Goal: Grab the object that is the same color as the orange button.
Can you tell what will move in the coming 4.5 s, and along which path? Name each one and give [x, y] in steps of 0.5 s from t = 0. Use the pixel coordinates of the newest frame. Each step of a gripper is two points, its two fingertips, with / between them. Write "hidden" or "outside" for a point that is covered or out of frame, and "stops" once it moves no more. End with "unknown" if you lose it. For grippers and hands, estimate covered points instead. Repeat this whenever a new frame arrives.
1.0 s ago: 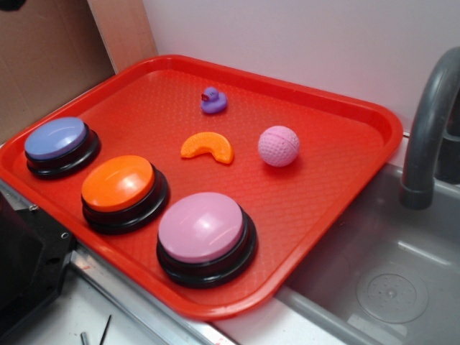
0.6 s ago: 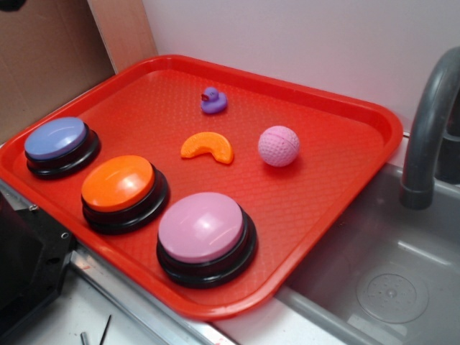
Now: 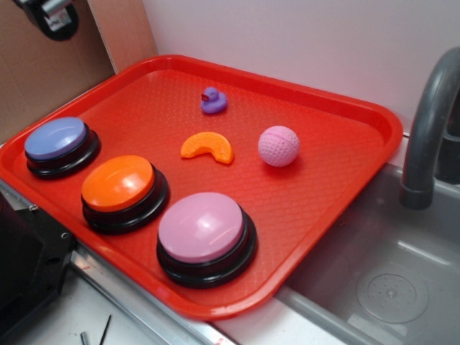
orange toy fruit slice: [208, 147] [208, 147] [208, 147] [208, 147] [210, 146] [214, 145] [213, 142] [200, 125] [178, 59] [157, 17]
robot's right gripper: [47, 7]/[73, 29] [135, 35]/[141, 62] [193, 69]/[190, 100] [215, 108]/[209, 142] [221, 132]/[215, 167] [223, 138]/[218, 161] [226, 136]/[223, 156] [207, 119]/[209, 135] [180, 50]/[194, 65] [144, 4]/[169, 10]

